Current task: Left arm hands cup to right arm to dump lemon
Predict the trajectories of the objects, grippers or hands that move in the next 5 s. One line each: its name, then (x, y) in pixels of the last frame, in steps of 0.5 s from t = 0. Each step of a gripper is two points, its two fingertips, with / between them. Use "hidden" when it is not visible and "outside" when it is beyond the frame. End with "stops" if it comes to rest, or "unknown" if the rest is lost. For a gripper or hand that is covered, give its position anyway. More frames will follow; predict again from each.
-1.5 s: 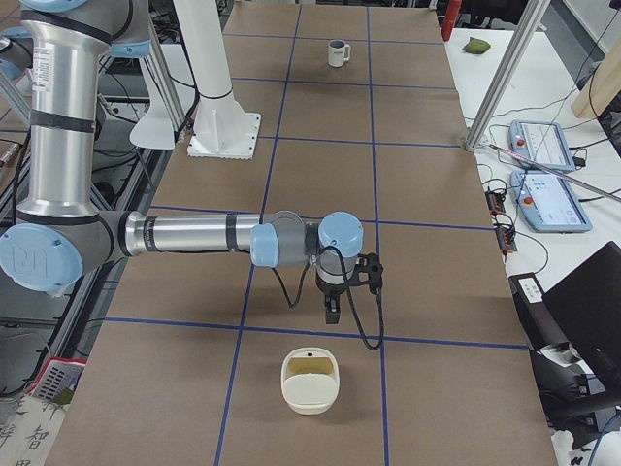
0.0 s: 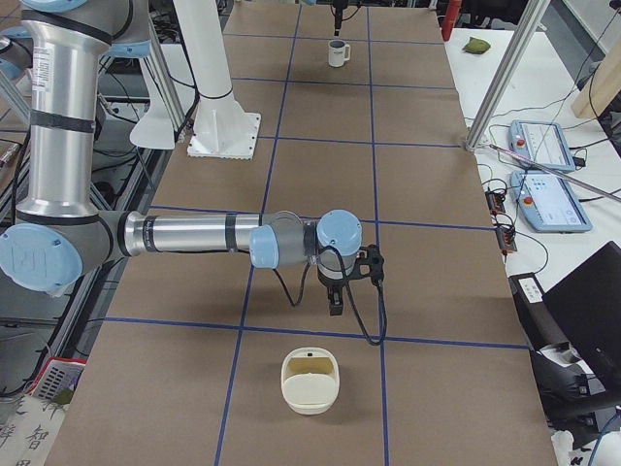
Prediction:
white mug: (338, 53) (338, 53) (338, 53) (338, 53) (343, 49) (348, 45) (354, 47) (360, 60) (366, 74) (370, 83) (372, 89)
robot's left gripper: (337, 32)/(336, 40) (335, 38)/(335, 46) (337, 42)/(336, 49) (339, 46)/(339, 51) (337, 45)/(337, 45) (340, 33)/(340, 33) (354, 40)/(354, 40) (357, 56)/(357, 56) (361, 65)/(362, 66) (373, 76)/(373, 76) (377, 81)/(378, 81)
robot's right gripper: (330, 275)/(334, 308) (331, 274)/(335, 306) (331, 274)/(334, 307) (331, 275)/(334, 307) (331, 274)/(334, 307) (335, 267)/(341, 299) (346, 237)/(360, 264) (349, 207)/(368, 230) (352, 172)/(370, 193) (356, 142)/(372, 161) (343, 130)/(358, 148)

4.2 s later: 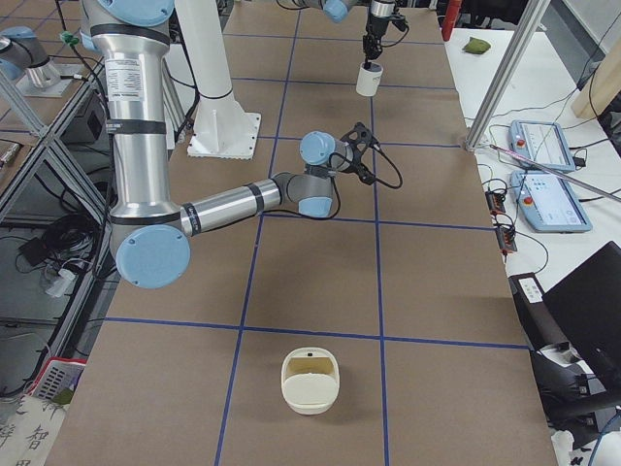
white mug: (369, 80) (371, 86) (373, 92) (375, 98) (373, 101) (370, 103) (366, 105) (364, 107) stops
robot's left gripper: (366, 70)/(367, 70) (374, 78)/(375, 79) (379, 82)/(380, 83) (375, 88)/(375, 88) (367, 94)/(368, 94) (365, 95)/(365, 95) (364, 94)/(365, 95) (361, 96)/(362, 96) (360, 96)/(361, 96) (358, 96)/(358, 97) (355, 97)/(356, 98)
robot's right gripper: (355, 158)/(372, 178) (353, 134)/(369, 153) (336, 125)/(349, 142) (334, 112)/(347, 129) (340, 104)/(352, 119) (344, 100)/(356, 114) (347, 102)/(358, 116) (349, 100)/(360, 114) stops

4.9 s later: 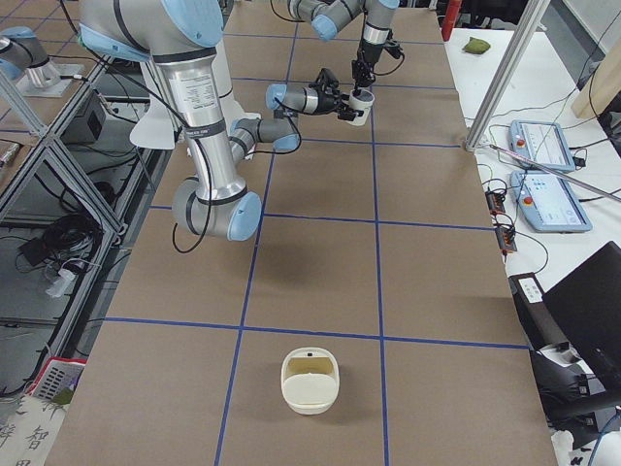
white mug: (360, 108) (359, 108) (358, 109) (358, 108) (359, 107) (368, 114) (382, 131) (393, 153) (404, 174) (386, 218) (364, 264)
robot's left gripper: (355, 97)/(356, 98) (355, 98)/(355, 98) (354, 98)/(355, 98) (353, 97)/(355, 98) (350, 86)/(358, 95) (354, 76)/(365, 87) stops
robot's right gripper: (353, 100)/(363, 115) (354, 103)/(364, 117) (354, 103)/(364, 117) (355, 104)/(364, 117) (356, 103)/(365, 116) (365, 109)/(374, 122) (384, 123)/(392, 136) (395, 135)/(403, 151) (405, 163)/(412, 182) (393, 208)/(397, 231) (369, 254)/(369, 283)

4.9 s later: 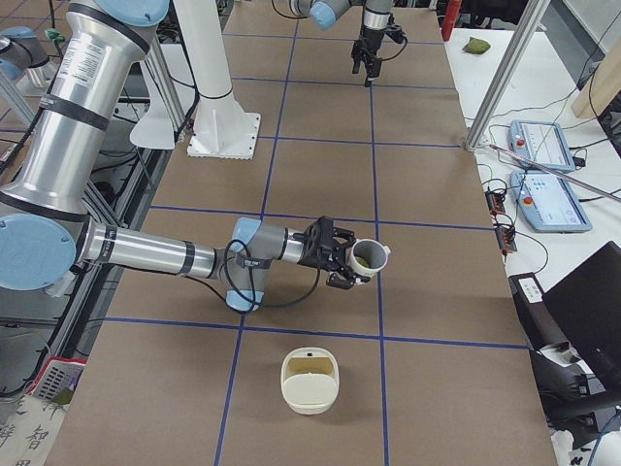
white mug: (367, 259) (351, 287) (335, 315) (327, 323) (318, 332) (315, 335) (319, 332) (321, 332) (323, 331) (321, 335) (317, 340)
yellow lemon: (361, 264) (346, 289) (331, 313) hidden hidden hidden hidden hidden hidden hidden hidden
robot's right gripper: (372, 246)/(373, 274) (357, 282)/(354, 315) (342, 299)/(335, 331) (334, 311)/(325, 341) (326, 321)/(314, 346) (328, 325)/(316, 344) (334, 327)/(321, 340) (335, 330)/(322, 338) (337, 332)/(324, 333) (334, 336)/(321, 330) (329, 345)/(316, 333)

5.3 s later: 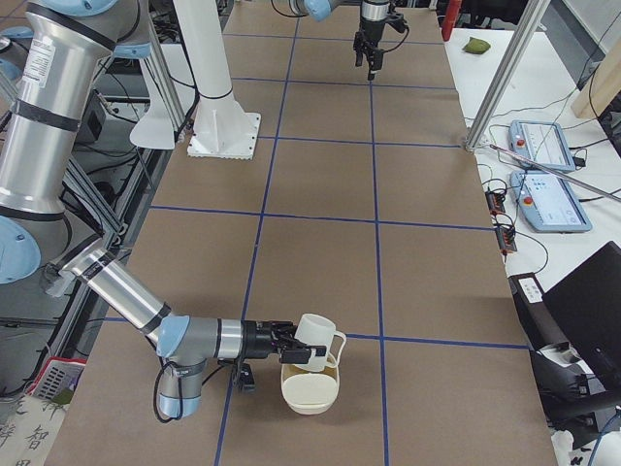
white mug: (315, 343) (315, 338) (314, 332) (323, 320) (335, 304) (347, 289) (364, 260) (383, 225) (402, 190) (402, 159) (386, 138)
robot's left gripper: (360, 69)/(371, 81) (360, 69)/(371, 81) (360, 68)/(371, 80) (361, 68)/(372, 80) (361, 68)/(372, 81) (360, 70)/(371, 83) (361, 72)/(371, 85) (365, 74)/(375, 86) (371, 70)/(381, 82) (375, 69)/(385, 80) (379, 70)/(388, 82)
robot's right gripper: (328, 350)/(316, 334) (324, 350)/(313, 331) (326, 340)/(314, 326) (332, 321)/(320, 318) (341, 303)/(329, 314) (354, 282)/(342, 305) (374, 243)/(365, 274) (391, 211)/(388, 242) (405, 177)/(406, 205) (400, 154)/(403, 178) (385, 131)/(390, 150)

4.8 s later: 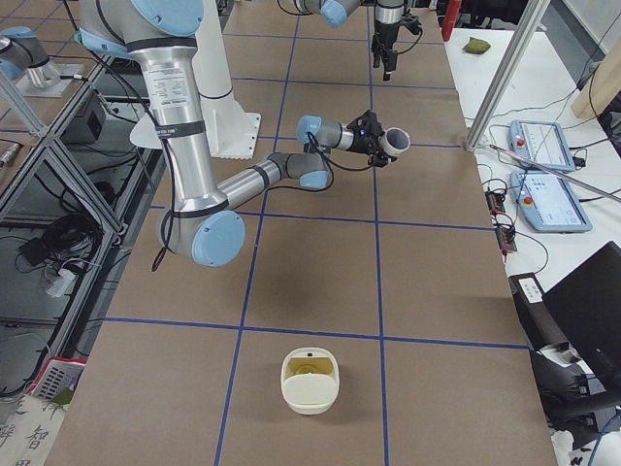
white mug: (393, 144) (378, 131) (368, 121) (363, 115) stops
robot's left gripper: (377, 71)/(386, 82) (381, 71)/(390, 82) (381, 74)/(390, 85) (370, 81)/(380, 91) (364, 87)/(373, 97) (365, 91)/(372, 100) (362, 95)/(368, 102) (360, 93)/(366, 100) (357, 96)/(363, 103) stops
robot's right gripper: (393, 140)/(397, 161) (376, 124)/(381, 141) (366, 116)/(372, 130) (363, 111)/(368, 125) stops

